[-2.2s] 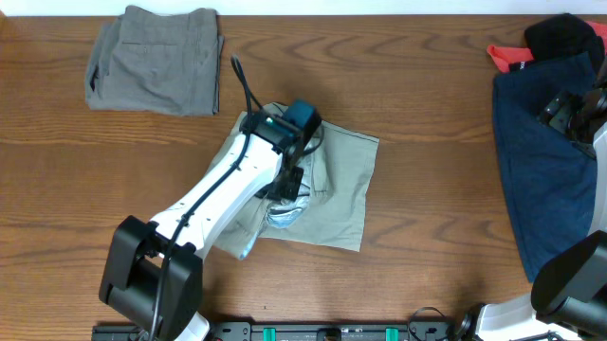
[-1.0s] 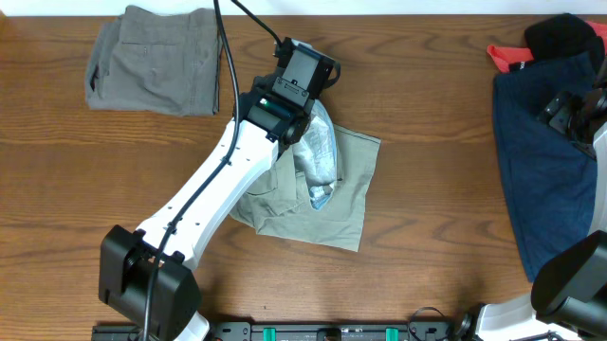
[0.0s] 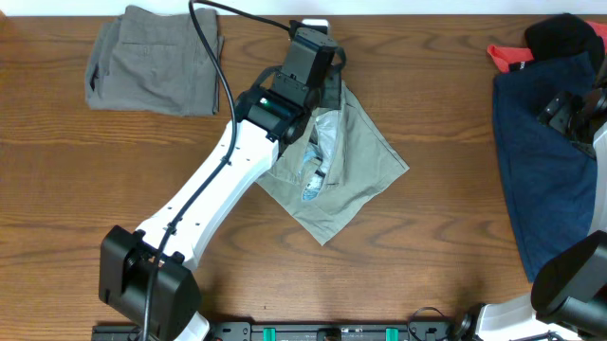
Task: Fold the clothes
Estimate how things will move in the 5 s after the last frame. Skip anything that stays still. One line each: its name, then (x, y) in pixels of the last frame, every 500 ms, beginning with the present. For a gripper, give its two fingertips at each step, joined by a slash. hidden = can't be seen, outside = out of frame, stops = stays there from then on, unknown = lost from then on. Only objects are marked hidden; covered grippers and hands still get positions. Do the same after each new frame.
robot's left gripper: (323, 71)/(325, 71) (381, 121)/(384, 122) (384, 153)/(403, 160) (323, 168)/(353, 176) (323, 191)/(352, 197) (316, 192)/(341, 191) (312, 196)/(335, 188) (315, 197)/(318, 196) (313, 203)/(314, 203) (313, 211)/(342, 209) (291, 205)/(332, 192)

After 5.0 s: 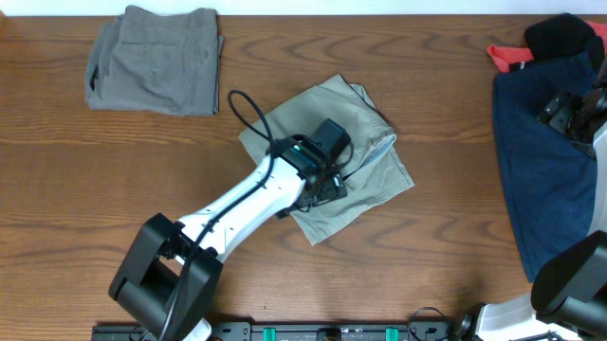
light khaki-green shorts: (328, 156) (328, 156) (328, 156) (324, 165) (324, 170) (323, 176) (322, 180) (322, 180) (321, 180) (322, 177) (324, 169)
robot's left gripper: (291, 205)/(332, 192) (293, 198)/(328, 186) (306, 201)/(320, 196) (306, 206)/(307, 206) (295, 238)/(296, 238) (278, 219)/(322, 219) (310, 197)/(348, 220) (331, 188)/(363, 219) (340, 193)/(341, 194) (320, 127)/(321, 128) (301, 101)/(302, 101)

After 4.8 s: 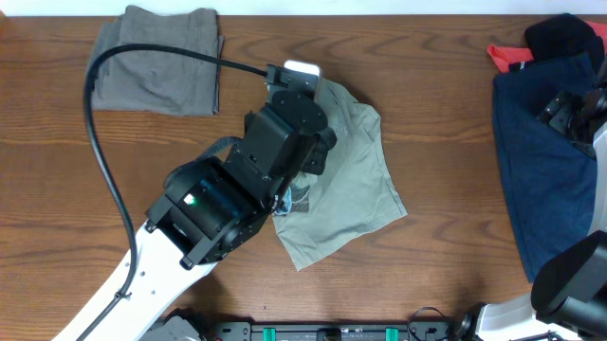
light khaki-green shorts: (325, 172) (288, 173) (216, 184) (190, 189) (190, 189) (189, 189) (188, 189) (187, 189) (176, 193) (158, 198) (158, 198)
robot's left gripper: (307, 111)/(309, 111) (223, 83)/(224, 83) (69, 139)/(101, 117) (61, 157)/(95, 131) (71, 195)/(115, 157) (88, 217)/(121, 176) (103, 209)/(125, 181) (121, 200)/(122, 199) (49, 197)/(49, 196) outside (30, 228)/(46, 180)

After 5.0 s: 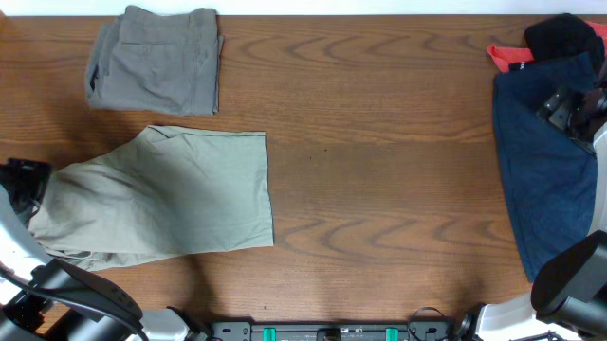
light khaki-green shorts: (158, 198) (158, 198) (158, 198) (158, 198) (158, 198) (193, 194) (258, 185) (336, 172) (375, 168) (379, 169) (373, 169)
robot's left gripper: (30, 228)/(46, 180) (67, 202)/(85, 156) (76, 206)/(96, 159) (78, 208)/(97, 161) (78, 208)/(98, 162) (79, 210)/(99, 164) (111, 190)/(138, 150) (183, 176)/(223, 153) (209, 213)/(248, 194) (239, 211)/(274, 192) (266, 197)/(267, 196)
robot's right gripper: (553, 112)/(599, 143) (430, 90)/(459, 110) (280, 167)/(314, 166) (250, 204)/(282, 200) (250, 218)/(268, 216) (286, 215)/(286, 215) (370, 159)/(370, 159) (444, 152)/(444, 152) (490, 159)/(490, 159) stops

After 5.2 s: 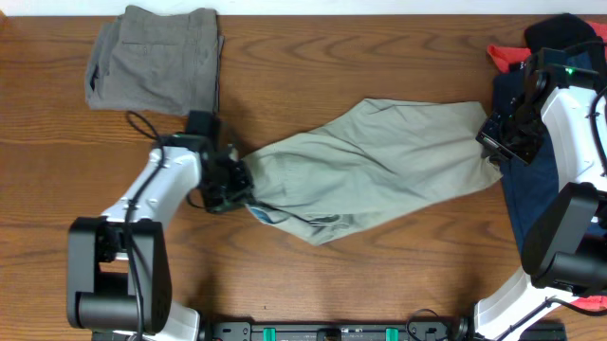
light khaki-green shorts: (370, 169) (362, 161) (358, 158) (358, 158) (358, 160) (358, 163) (356, 176) (346, 182) stops
robot's left gripper: (248, 199)/(249, 199) (176, 174)/(200, 156) (187, 186)/(218, 166) (261, 193)/(296, 183) (273, 178)/(304, 173) (282, 199)/(283, 199) (251, 212)/(252, 212) (214, 218)/(261, 213) (195, 214)/(239, 198) (205, 240)/(241, 216) (226, 237)/(243, 224)
robot's right gripper: (486, 156)/(486, 156) (485, 155)/(485, 155) (493, 158)/(495, 159) (488, 157)/(491, 159) (488, 157)/(491, 159) (488, 155)/(492, 157) (491, 155)/(493, 157) (481, 153)/(502, 167) (450, 146)/(492, 166) (448, 148)/(490, 167) (437, 165)/(475, 182)

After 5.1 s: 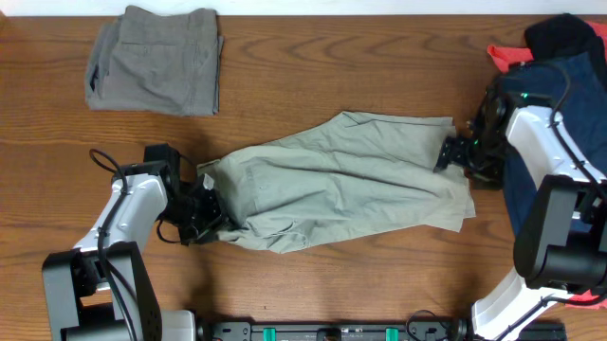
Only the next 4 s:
light khaki-green shorts: (341, 181) (333, 179) (331, 171) (337, 172) (340, 172) (339, 173) (333, 178) stops
robot's left gripper: (232, 231)/(238, 227) (219, 211)/(220, 211) (184, 160)/(198, 152) (173, 189)/(211, 166) (212, 185)/(251, 169) (216, 193)/(247, 180) (211, 204)/(217, 201) (188, 206)/(230, 188) (205, 201)/(238, 191)
robot's right gripper: (436, 171)/(470, 186) (444, 189)/(444, 189) (458, 176)/(458, 176) (459, 157)/(492, 178) (443, 155)/(482, 176) (435, 156)/(475, 174) (462, 167)/(462, 167) (429, 170)/(458, 182) (381, 182)/(417, 181)

